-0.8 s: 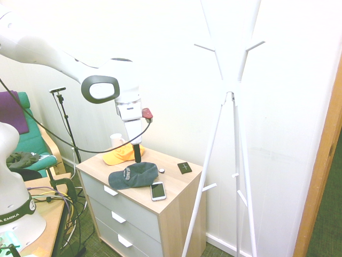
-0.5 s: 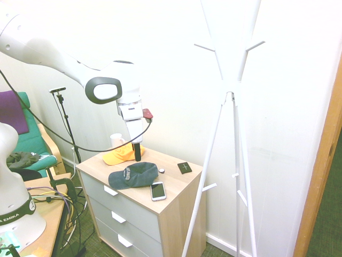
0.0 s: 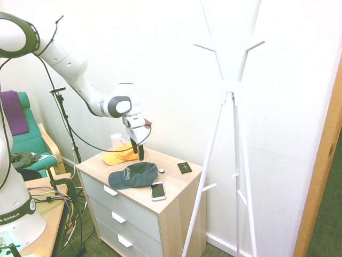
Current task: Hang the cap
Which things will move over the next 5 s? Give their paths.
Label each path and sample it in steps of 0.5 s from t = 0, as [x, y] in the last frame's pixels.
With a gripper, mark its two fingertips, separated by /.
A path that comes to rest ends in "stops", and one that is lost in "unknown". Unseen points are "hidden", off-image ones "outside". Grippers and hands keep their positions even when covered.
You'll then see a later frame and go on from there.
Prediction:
gripper: [142, 159]/[136, 153] [148, 167]/[141, 162] [147, 174]/[140, 169] [148, 174]/[141, 168] [146, 173]/[143, 170] [145, 172]/[143, 171] [145, 170]/[145, 170] [149, 165]/[148, 164] [153, 168]/[150, 165] [156, 175]/[149, 170] [156, 175]/[148, 170]

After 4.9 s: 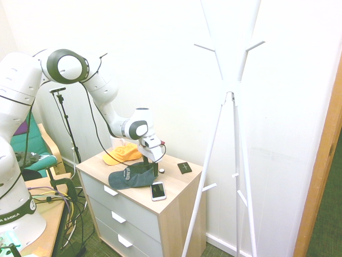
dark blue baseball cap: [135, 176] [135, 176] [135, 176] [135, 176] [136, 174] [147, 162] [160, 112] [164, 63] [180, 52] [195, 77] [200, 85]
gripper: [156, 175]/[149, 170] [155, 176]/[148, 170] [155, 175]/[147, 170] [154, 173]/[151, 171] [153, 171]/[152, 171] [155, 146]/[155, 146] [157, 88]/[157, 88] [160, 22]/[160, 22] [172, 6]/[172, 6] [192, 34]/[192, 34] [189, 58]/[189, 58]

